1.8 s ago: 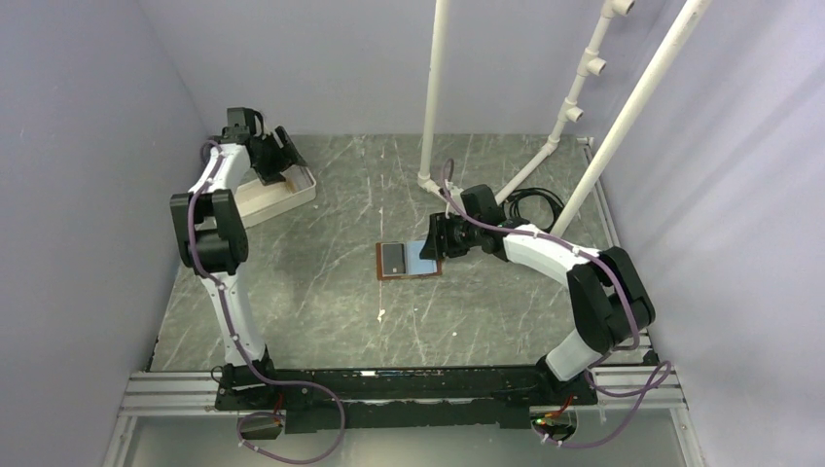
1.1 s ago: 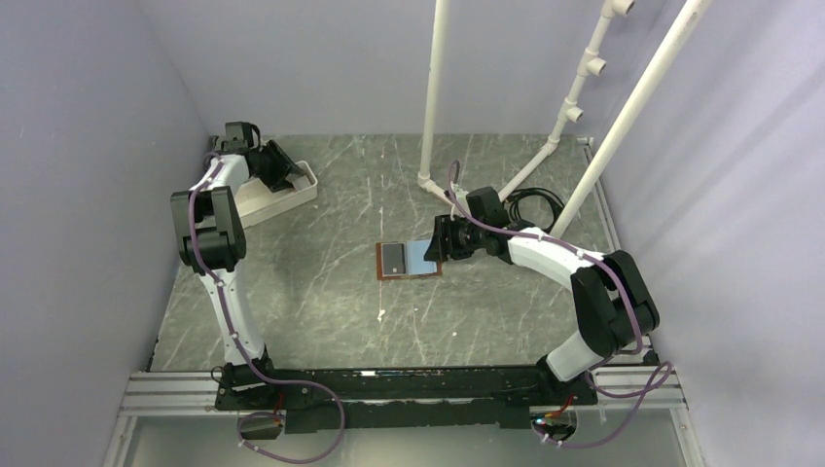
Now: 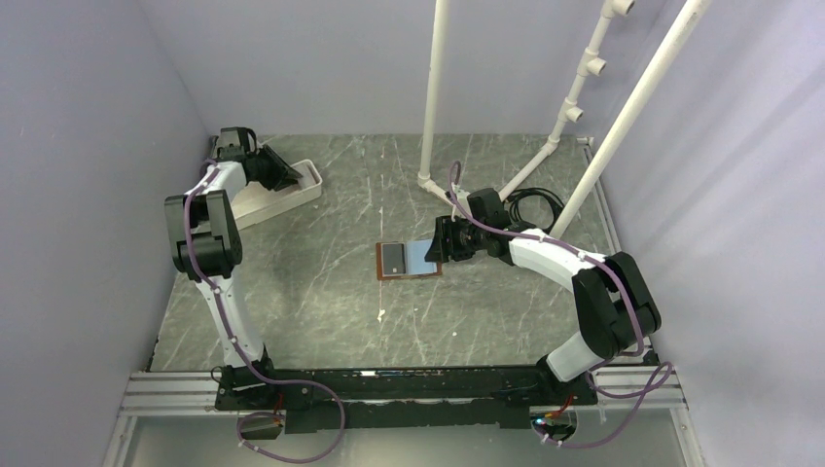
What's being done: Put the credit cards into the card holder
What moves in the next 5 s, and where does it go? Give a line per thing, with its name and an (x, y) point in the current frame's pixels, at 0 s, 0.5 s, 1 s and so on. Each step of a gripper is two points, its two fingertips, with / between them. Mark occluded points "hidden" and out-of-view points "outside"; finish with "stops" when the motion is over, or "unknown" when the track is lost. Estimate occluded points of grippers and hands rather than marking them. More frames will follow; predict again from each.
gold credit card: hidden (290, 168) (335, 199) (393, 241) (396, 255) (398, 261) (396, 260) (398, 259) (402, 259) (408, 258) (415, 256)
robot's left gripper: (297, 180)/(301, 176) (292, 174)/(292, 174) (316, 175)/(316, 175) (386, 237)/(386, 237) (390, 251)/(390, 251) (391, 257)/(391, 257) (387, 257)/(387, 257) (389, 256)/(389, 256) (397, 255)/(397, 255) (400, 256)/(400, 256) (407, 255)/(407, 255)

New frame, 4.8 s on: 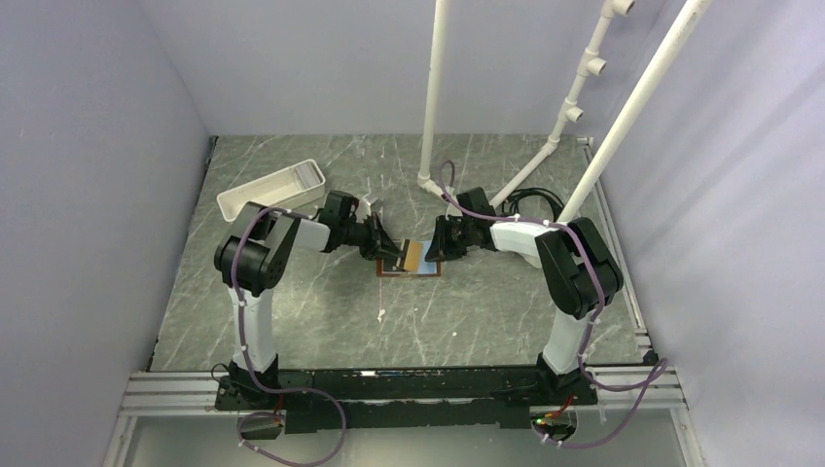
gold credit card: (411, 255) (422, 256) (431, 258) (435, 259) (436, 263) (437, 263) (436, 263) (436, 263) (436, 263) hidden (398, 267)
robot's left gripper: (403, 255)/(403, 255) (411, 257)/(414, 254) (419, 259)/(428, 257) (420, 262)/(432, 259) (424, 271)/(438, 269) (414, 267)/(430, 265) (424, 270)/(426, 270) (422, 275)/(422, 275) (422, 275)/(422, 275) (412, 273)/(419, 271) (303, 199)/(323, 185)
robot's right gripper: (426, 259)/(429, 259) (433, 263)/(437, 263) (437, 264)/(439, 265) (443, 265)/(446, 265) (442, 265)/(446, 266) (447, 268)/(451, 269) (443, 266)/(449, 267) (442, 267)/(448, 269) (440, 268)/(447, 270) (422, 269)/(428, 270) (391, 268)/(401, 268)

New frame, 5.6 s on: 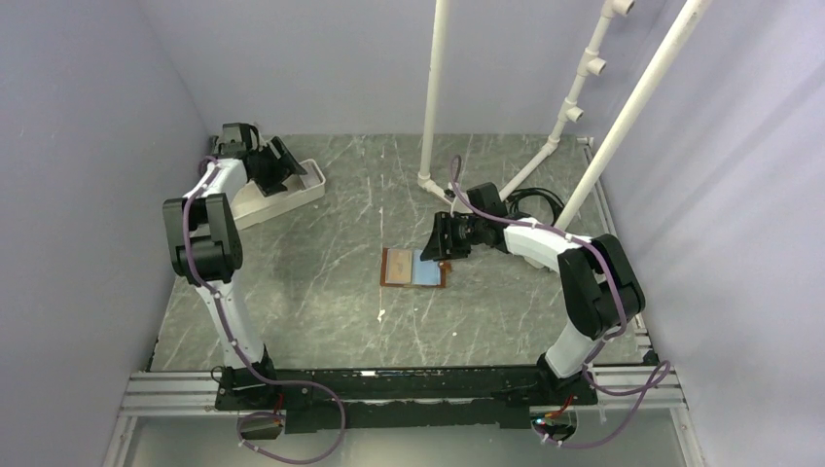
silver credit card: (303, 175) (303, 175) (307, 174) (306, 174) (342, 191) (383, 209) (410, 230) (414, 234) (416, 236) (416, 234) (420, 242)
robot's left gripper: (288, 188)/(305, 173) (301, 185)/(314, 173) (304, 180)/(311, 174) (303, 178)/(306, 176) (292, 169)/(292, 169) (368, 198)/(368, 198) (410, 234)/(410, 234) (414, 237)/(414, 237) (414, 236)/(414, 236) (413, 234)/(413, 234) (411, 248)/(413, 243)
robot's right gripper: (421, 257)/(433, 258) (423, 257)/(434, 257) (423, 258)/(434, 259) (424, 259)/(435, 260) (425, 262)/(436, 263) (411, 248)/(422, 250) (425, 240)/(426, 241) (424, 237)/(425, 241) (425, 239)/(427, 243) (426, 242)/(429, 245) (426, 246)/(427, 246)

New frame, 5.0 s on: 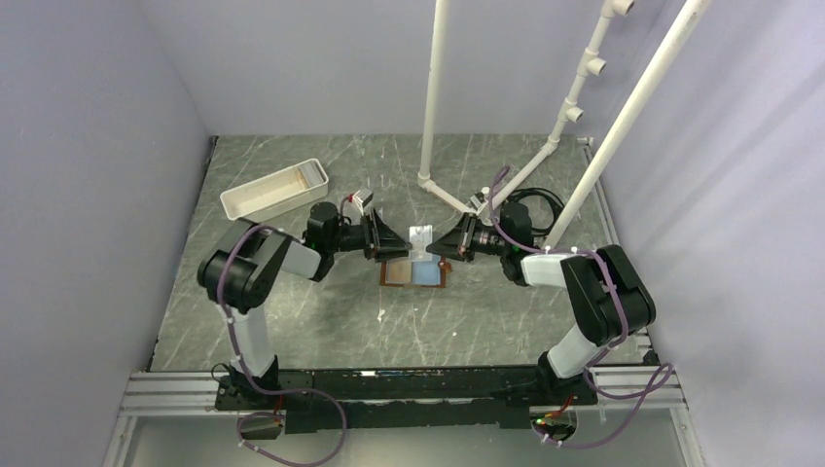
brown leather card holder: (414, 267) (414, 267) (415, 267) (416, 266) (416, 265) (416, 264) (414, 265) (414, 266) (413, 265) (422, 267) (441, 265)
silver credit card: (420, 243) (424, 269) (425, 271) (422, 267) (418, 263) (412, 263) (411, 264) (406, 265) (399, 266) (409, 266) (430, 261)
robot's left gripper: (408, 251)/(411, 244) (383, 258)/(395, 253) (382, 272)/(389, 270) (383, 272)/(389, 270) (383, 272)/(389, 270) (382, 272)/(392, 269) (376, 272)/(384, 267) (382, 267)/(390, 258) (385, 264)/(392, 254) (394, 260)/(400, 250) (422, 250)/(429, 242)
robot's right gripper: (427, 248)/(427, 248) (429, 272)/(429, 272) (430, 275)/(430, 275) (427, 269)/(427, 269) (422, 266)/(423, 267) (417, 268)/(419, 269) (422, 264)/(429, 265) (409, 266)/(412, 266) (402, 265)/(407, 266) (425, 263)/(437, 264) (452, 265)/(470, 267)

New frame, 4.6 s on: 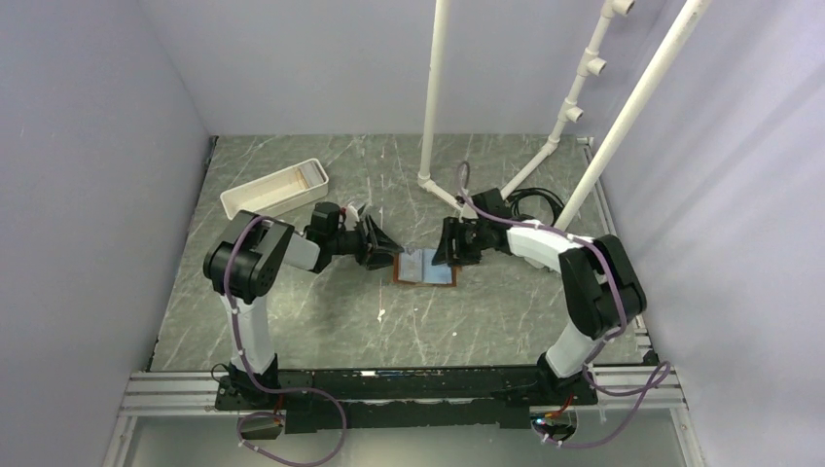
brown leather card holder: (424, 267) (445, 264) (452, 265) (460, 266) stops
silver credit card: (411, 266) (433, 261) hidden hidden hidden hidden hidden hidden hidden hidden hidden
robot's left gripper: (398, 260)/(404, 250) (425, 249)/(431, 241) (440, 250)/(447, 242) (456, 258)/(464, 251) (461, 268)/(462, 267) stops
robot's right gripper: (432, 262)/(446, 264) (455, 267)/(473, 269) (466, 267)/(482, 268) (485, 268)/(496, 271) (484, 269)/(490, 271) (481, 266)/(493, 270) (475, 262)/(490, 264) (471, 263)/(482, 263) (481, 264)/(486, 264) (483, 260)/(487, 260) (474, 264)/(486, 263)

